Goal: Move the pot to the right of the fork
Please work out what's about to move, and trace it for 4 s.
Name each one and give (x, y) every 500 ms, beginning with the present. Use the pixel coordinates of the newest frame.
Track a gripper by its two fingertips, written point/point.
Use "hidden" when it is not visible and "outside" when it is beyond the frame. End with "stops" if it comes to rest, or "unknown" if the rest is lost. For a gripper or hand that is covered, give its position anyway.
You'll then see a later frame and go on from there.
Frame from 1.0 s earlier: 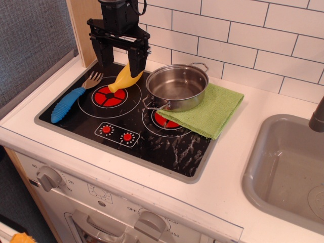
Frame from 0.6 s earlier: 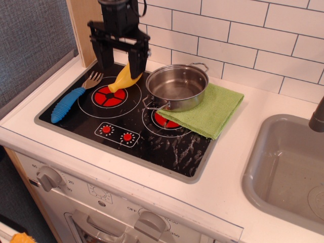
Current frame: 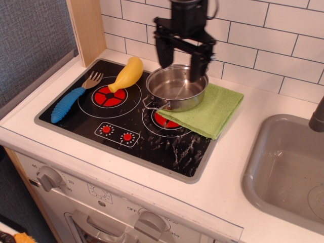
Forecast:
silver metal pot: (177, 88) (177, 88) (177, 88) (158, 91) (125, 96) (91, 116) (84, 115) (93, 119) (93, 119)
black robot gripper: (166, 67)/(195, 81) (177, 86)/(203, 100) (187, 105)/(200, 115) (173, 102)/(181, 105) (142, 100)/(149, 104) (106, 122)/(113, 127) (100, 125)/(108, 129) (112, 123)/(128, 131) (112, 106)/(144, 119)

